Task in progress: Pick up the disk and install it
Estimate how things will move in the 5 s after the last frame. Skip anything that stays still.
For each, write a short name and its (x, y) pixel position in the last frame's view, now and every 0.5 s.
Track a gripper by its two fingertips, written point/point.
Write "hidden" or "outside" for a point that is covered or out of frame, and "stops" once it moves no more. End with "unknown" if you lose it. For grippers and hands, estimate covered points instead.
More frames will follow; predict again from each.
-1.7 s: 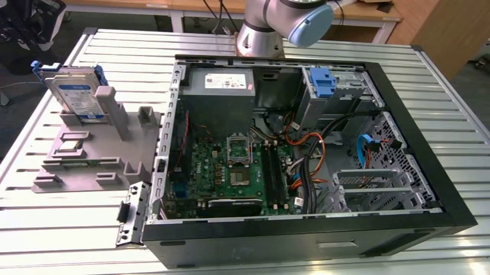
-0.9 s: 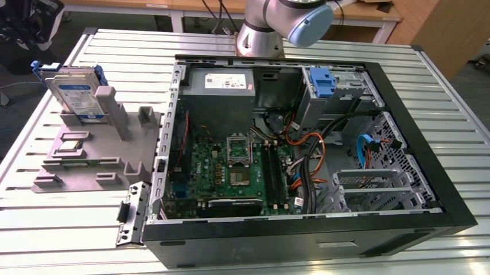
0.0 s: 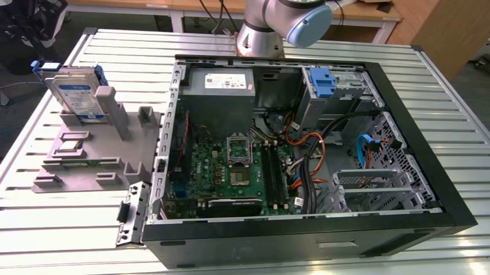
gripper: (53, 59)/(53, 59) (54, 58)/(54, 58) (54, 59)/(54, 59) (55, 60)/(55, 60) (55, 60)/(55, 60) (55, 60)/(55, 60) (56, 59)/(56, 59) (57, 58)/(57, 58) (59, 58)/(59, 58) (61, 59)/(61, 59) (65, 59)/(64, 59)

